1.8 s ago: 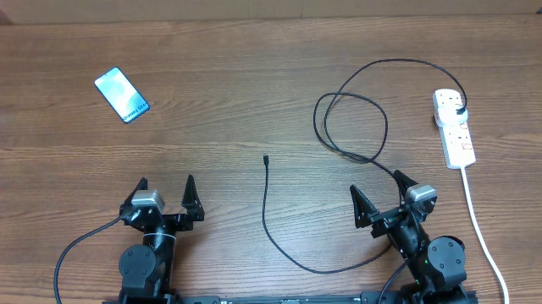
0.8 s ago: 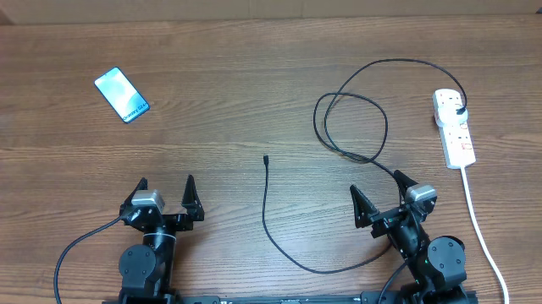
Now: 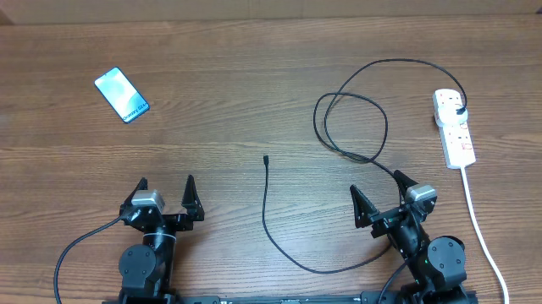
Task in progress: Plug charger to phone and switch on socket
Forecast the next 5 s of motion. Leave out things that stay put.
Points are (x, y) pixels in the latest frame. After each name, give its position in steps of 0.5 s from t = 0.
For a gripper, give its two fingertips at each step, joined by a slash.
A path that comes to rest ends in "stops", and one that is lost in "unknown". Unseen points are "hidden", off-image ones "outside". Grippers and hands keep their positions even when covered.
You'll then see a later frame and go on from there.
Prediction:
robot's left gripper: (145, 179)/(189, 177) (144, 179)/(188, 176) (158, 179)/(200, 180) (145, 153)/(191, 147) (162, 148)/(204, 142) (154, 140)/(195, 128) (114, 100)/(150, 79) (111, 98)/(142, 76) (107, 95)/(137, 74) (104, 103)/(133, 81) (105, 105)/(133, 83)

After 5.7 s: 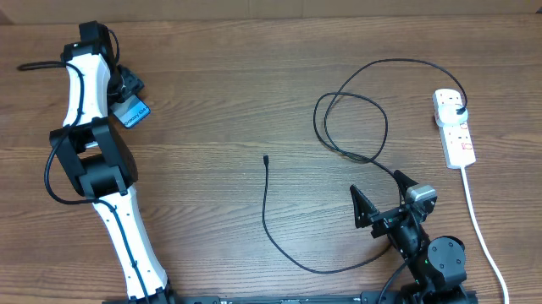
blue-screen smartphone: (123, 101) (123, 102) (154, 105) (204, 110) (255, 115) (266, 116) (267, 116) (262, 117) (258, 119) (257, 118) (264, 113)
robot's left gripper: (109, 110)/(130, 92) (110, 111)/(130, 93) (116, 112)/(136, 95) (168, 103)/(192, 89) (251, 120)/(276, 107) (259, 129)/(282, 111) (262, 128)/(284, 109) (245, 123)/(267, 106) (239, 125)/(263, 110) (249, 126)/(273, 110) (257, 119)/(281, 102)
robot's right gripper: (355, 186)/(394, 173) (355, 186)/(394, 173) (355, 186)/(394, 173) (355, 186)/(394, 173) (355, 186)/(394, 173) (355, 186)/(394, 173) (355, 186)/(394, 173) (340, 200)/(370, 181) (336, 209)/(349, 197) (335, 197)/(348, 197) (306, 155)/(327, 161)

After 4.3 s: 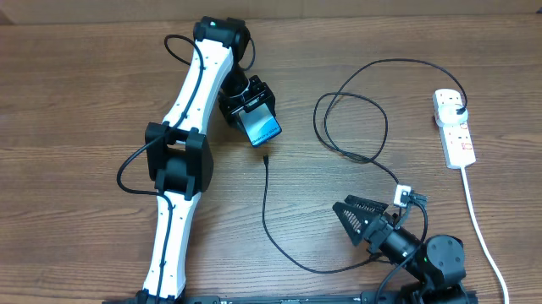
blue-screen smartphone: (255, 120) (261, 115) (268, 111) (274, 111) (289, 115) (294, 123) (317, 119) (329, 108) (334, 102) (327, 103) (309, 97)
robot's left gripper: (246, 129)/(270, 114) (255, 119)/(279, 102) (259, 120)/(283, 102) (267, 121)/(288, 101) (279, 125)/(302, 106) (277, 127)/(308, 102) (245, 107)/(284, 90) (227, 97)/(269, 86) (240, 115)/(283, 111) (245, 119)/(275, 121) (265, 118)/(287, 123)
robot's right gripper: (336, 205)/(348, 198) (327, 173)/(344, 178) (280, 132)/(303, 140) (283, 121)/(304, 129) (284, 122)/(303, 130) (299, 128)/(299, 128) (322, 122)/(322, 122) (343, 109)/(343, 109) (342, 110)/(342, 110) (337, 112)/(337, 112) (325, 100)/(325, 100)

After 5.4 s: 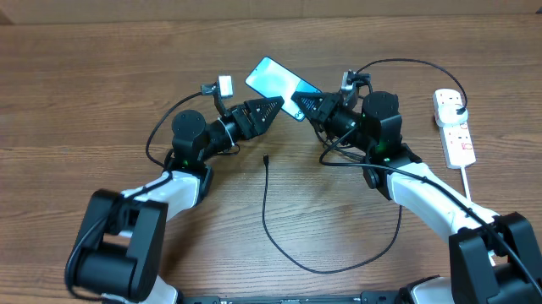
blue-screen smartphone: (283, 89) (280, 89) (278, 82) (277, 79) (275, 76) (241, 91) (233, 88) (234, 89) stops
robot's left gripper: (268, 105)/(283, 101) (270, 84)/(277, 76) (275, 77)/(279, 68) (277, 70)/(276, 66) (277, 70)/(277, 69) (237, 85)/(237, 85) (234, 79)/(234, 78) (237, 84)/(237, 84) stops
robot's right gripper: (295, 96)/(295, 96) (292, 97)/(292, 97) (291, 92)/(291, 92) (289, 87)/(289, 87) (281, 86)/(288, 96) (309, 98)/(327, 111) (294, 134)/(321, 139) (267, 162)/(293, 161) (265, 165)/(283, 165) (261, 175)/(276, 175) (263, 169)/(272, 169)

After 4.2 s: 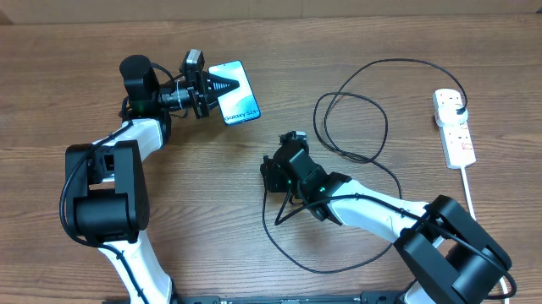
blue-screen smartphone: (235, 93) (235, 93) (235, 93) (235, 93) (235, 94) (235, 96) (240, 92) (261, 94) (265, 102) (266, 106) (266, 107)
black charger cable plug: (266, 160) hidden hidden hidden hidden (257, 157) (288, 139) (299, 144) (295, 149) (280, 153) (274, 146)
robot's left gripper: (237, 86)/(237, 86) (237, 87)/(237, 86) (237, 87)/(237, 86) (237, 87)/(237, 86) (238, 87)/(237, 87) (238, 89)/(238, 89) (245, 85)/(245, 84) (261, 87)/(261, 86) (266, 97)/(266, 96) (269, 100)/(269, 100) (269, 101)/(269, 101)
robot's right gripper: (264, 168)/(281, 168) (262, 173)/(275, 173) (264, 170)/(273, 170) (266, 165)/(266, 164) (270, 166)/(270, 166) (262, 160)/(262, 160) (292, 146)/(292, 146) (301, 150)/(301, 150) (298, 156)/(298, 156) (283, 159)/(283, 159) (277, 152)/(277, 152)

